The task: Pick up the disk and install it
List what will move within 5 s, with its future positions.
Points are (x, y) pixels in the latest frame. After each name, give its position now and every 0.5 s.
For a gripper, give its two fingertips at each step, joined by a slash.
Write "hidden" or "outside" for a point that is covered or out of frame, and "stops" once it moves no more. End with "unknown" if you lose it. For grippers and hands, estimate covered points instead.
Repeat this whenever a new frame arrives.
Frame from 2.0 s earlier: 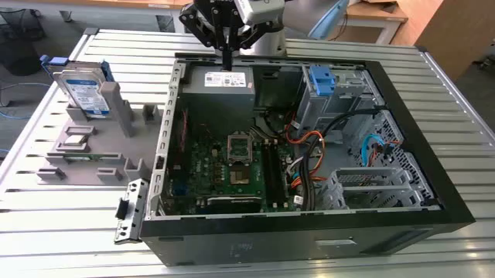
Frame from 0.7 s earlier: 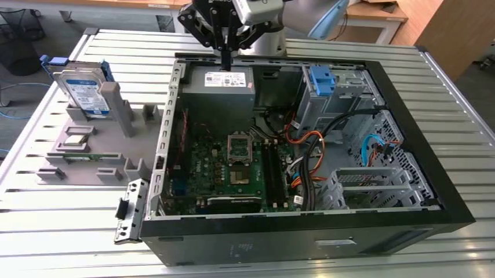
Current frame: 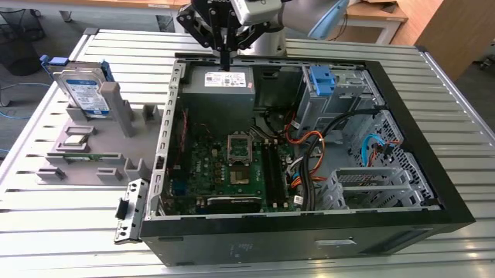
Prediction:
gripper: (228, 70)/(227, 70) (226, 70)/(226, 70) (223, 71)/(223, 71) (220, 72)/(220, 72) (218, 72)/(217, 72) (216, 72)/(216, 72) (215, 72)/(215, 72) (215, 73)/(214, 73) (214, 73)/(213, 73) stops

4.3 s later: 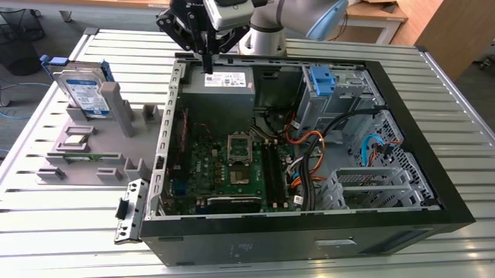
gripper: (212, 73)/(212, 73) (211, 73)/(210, 73) (209, 73)/(209, 73) (208, 73)/(208, 73) (206, 73)/(206, 73) (203, 73)/(202, 73) (197, 73)/(197, 73) (190, 74)/(190, 74) (183, 74)/(183, 74) (177, 74)/(177, 74) (172, 75)/(171, 74)

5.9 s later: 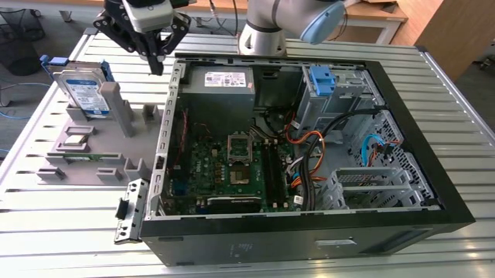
gripper: (161, 75)/(161, 75) (156, 75)/(156, 75) (155, 75)/(155, 75) (155, 75)/(154, 75) (151, 75)/(151, 75) (145, 75)/(145, 75) (138, 76)/(138, 76) (130, 76)/(130, 76) (124, 76)/(123, 76) stops

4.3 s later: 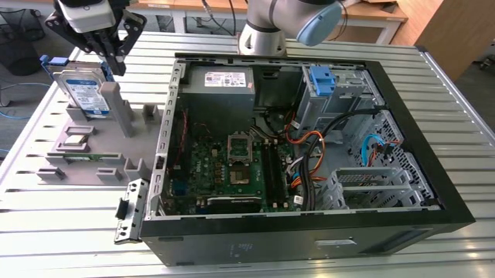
gripper: (123, 76)/(123, 76) (123, 76)/(122, 76) (121, 76)/(120, 76) (120, 76)/(120, 76) (118, 76)/(118, 76) (115, 76)/(115, 76) (110, 76)/(110, 76) (102, 76)/(102, 76) (95, 77)/(95, 77) (89, 77)/(89, 77) (88, 77)/(88, 77)

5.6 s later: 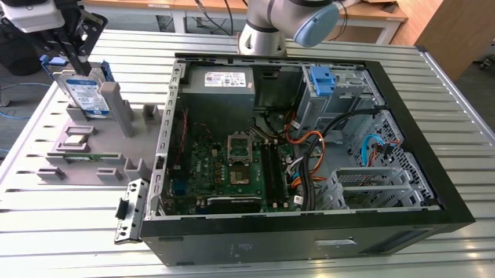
gripper: (88, 76)/(88, 76) (90, 73)/(90, 73) (92, 70)/(92, 70) (94, 66)/(93, 66) (95, 65)/(94, 65) (94, 65)/(94, 64) (92, 64)/(91, 64) (88, 64)/(88, 64) stops

